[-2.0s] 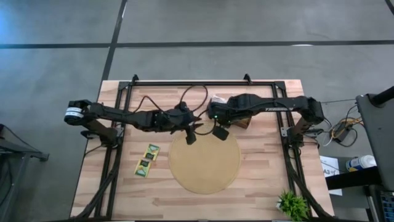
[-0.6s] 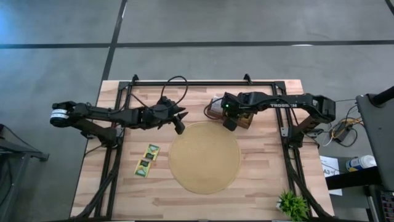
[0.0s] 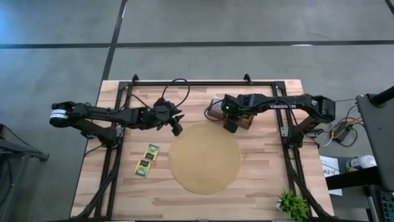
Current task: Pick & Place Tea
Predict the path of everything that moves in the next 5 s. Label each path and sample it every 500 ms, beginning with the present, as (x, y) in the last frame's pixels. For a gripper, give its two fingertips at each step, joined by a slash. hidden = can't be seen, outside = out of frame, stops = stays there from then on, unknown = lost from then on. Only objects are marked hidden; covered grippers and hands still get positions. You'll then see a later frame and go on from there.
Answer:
green and yellow tea bag: (151, 152) (151, 152) (151, 152) (152, 152) (155, 151) (162, 144) (169, 137) (171, 136) stops
robot's left gripper: (182, 111)/(184, 114) (175, 115)/(178, 119) (153, 126)/(156, 129) (149, 141)/(151, 144) (150, 146)/(152, 149) (157, 141)/(159, 142) (160, 137)/(163, 137) (164, 136)/(167, 135) stops
robot's right gripper: (230, 116)/(230, 116) (229, 116)/(231, 112) (218, 110)/(221, 105) (201, 119)/(203, 114) (192, 133)/(194, 129) (182, 136)/(184, 132) (178, 139)/(181, 136) (176, 140)/(180, 137) (179, 139)/(183, 136) (176, 136)/(180, 134) (177, 140)/(180, 139)

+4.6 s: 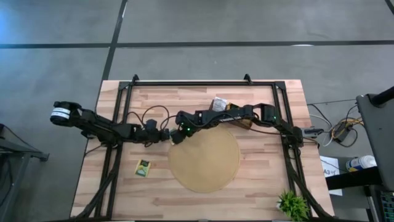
green and yellow tea bag: (173, 137) (175, 137) (180, 135) (188, 132) (193, 130) (193, 129) (193, 129) (193, 129) (192, 128) (193, 125) (190, 119)
robot's left gripper: (167, 136)/(169, 136) (167, 136)/(170, 135) (168, 138)/(170, 138) (173, 131)/(175, 132) (183, 129)/(185, 132) (187, 129)/(189, 133) (188, 127)/(189, 134) (191, 129)/(192, 135) (193, 131)/(193, 131) (191, 128)/(191, 128) (185, 118)/(185, 118)
robot's right gripper: (176, 137)/(180, 135) (176, 140)/(179, 138) (178, 138)/(178, 138) (190, 134)/(190, 134) (201, 132)/(201, 132) (201, 132)/(201, 132) (200, 131)/(200, 131) (200, 131)/(200, 131) (199, 131)/(199, 131) (200, 126)/(200, 122) (199, 111)/(200, 104)

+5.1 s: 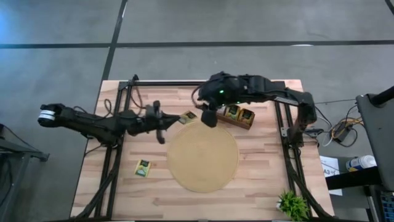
green and yellow tea bag: (188, 117) (185, 121) (187, 120) (188, 120) (190, 119) (197, 113) hidden hidden hidden hidden hidden
robot's right gripper: (197, 107)/(198, 101) (193, 116)/(195, 110) (194, 118)/(195, 113) (192, 118)/(193, 115) (194, 118)/(194, 118) (201, 114)/(201, 114) (224, 112)/(224, 112) (231, 113)/(231, 113) (231, 115)/(231, 115) (234, 113)/(234, 113) (234, 114)/(234, 114)

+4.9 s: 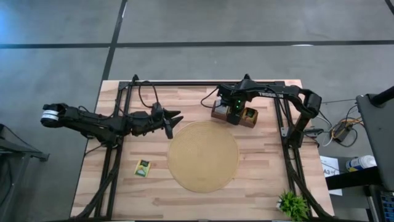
green and yellow tea bag: (143, 168) (143, 168) (143, 168) (143, 168) (143, 168) (143, 167) (150, 162) (160, 158) (165, 155) (169, 151) (171, 150)
robot's left gripper: (181, 112)/(183, 116) (177, 114)/(179, 119) (160, 136)/(162, 139) (146, 153)/(149, 157) (136, 167)/(139, 169) (138, 172)/(142, 174) (145, 167)/(150, 169) (156, 162)/(160, 165) (160, 156)/(164, 159) (165, 155)/(168, 158) (168, 156)/(171, 159)
robot's right gripper: (234, 113)/(234, 113) (234, 115)/(235, 112) (228, 115)/(229, 110) (216, 130)/(217, 125) (206, 135)/(208, 131) (189, 138)/(190, 134) (184, 146)/(186, 144) (169, 144)/(171, 142) (171, 147)/(172, 144) (174, 149)/(175, 146) (174, 147)/(176, 145)

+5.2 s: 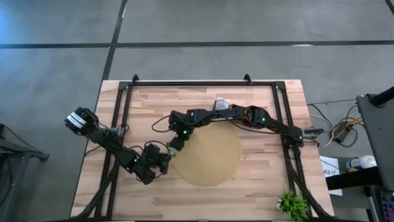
green and yellow tea bag: (172, 150) (171, 150) (171, 149) (173, 139) (183, 113) hidden hidden hidden hidden hidden (248, 113)
robot's left gripper: (167, 156)/(170, 159) (166, 155)/(170, 158) (167, 154)/(170, 157) (166, 152)/(170, 155) (161, 138)/(165, 141) stops
robot's right gripper: (175, 146)/(177, 144) (173, 146)/(175, 144) (173, 146)/(174, 145) (173, 136)/(173, 136) (187, 110)/(187, 110) (222, 110)/(222, 110) (236, 111)/(236, 111) (235, 113)/(235, 113) (236, 114)/(236, 114) (237, 115)/(238, 112) (234, 106)/(237, 102)

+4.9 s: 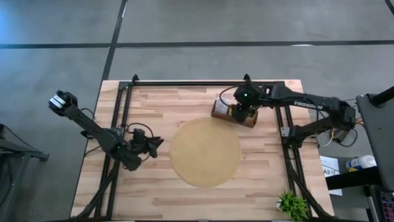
robot's left gripper: (161, 138)/(164, 140) (158, 120)/(159, 124) (163, 115)/(164, 120) (159, 122)/(160, 126) (159, 130)/(160, 130) (158, 129)/(158, 129) (157, 129)/(156, 135) stops
robot's right gripper: (234, 107)/(237, 103) (238, 99)/(240, 95) (248, 107)/(251, 103) (245, 115)/(248, 112) (246, 118)/(248, 115) (246, 118)/(248, 115) (246, 118)/(248, 115) (246, 118)/(248, 115) (246, 118)/(248, 115) (245, 118)/(248, 114) (252, 107)/(256, 106)

